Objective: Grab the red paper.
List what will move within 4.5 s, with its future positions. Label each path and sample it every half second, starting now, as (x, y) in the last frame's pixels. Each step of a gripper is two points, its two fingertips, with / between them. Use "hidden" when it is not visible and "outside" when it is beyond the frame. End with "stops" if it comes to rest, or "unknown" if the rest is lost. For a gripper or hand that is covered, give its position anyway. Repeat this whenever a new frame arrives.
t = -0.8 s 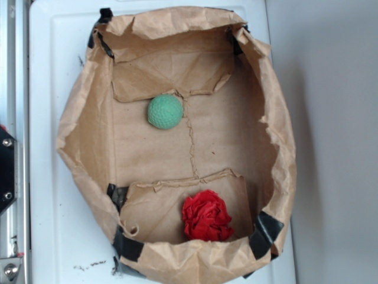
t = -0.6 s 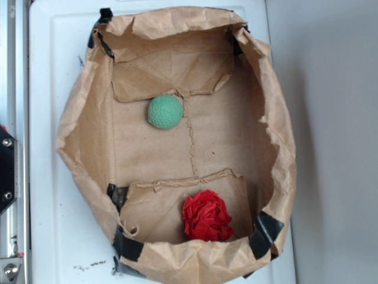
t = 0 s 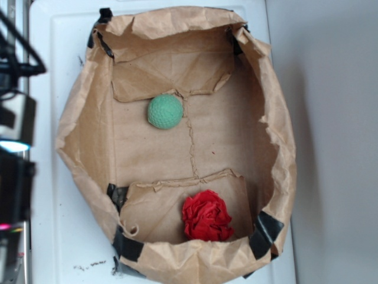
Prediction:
crumpled red paper: (207, 217) (207, 217) (207, 217) (207, 217) (207, 217) (207, 217) (208, 224) (216, 233) (218, 233) (212, 217)
robot's right gripper: (34, 148)/(16, 249) (131, 126)/(92, 201) (174, 122)/(139, 184) (220, 162)/(181, 212) (220, 163)/(181, 213) (210, 151)/(172, 193) (217, 198)/(173, 229) (233, 224)/(186, 249) (231, 224)/(195, 244) (224, 196)/(194, 218)

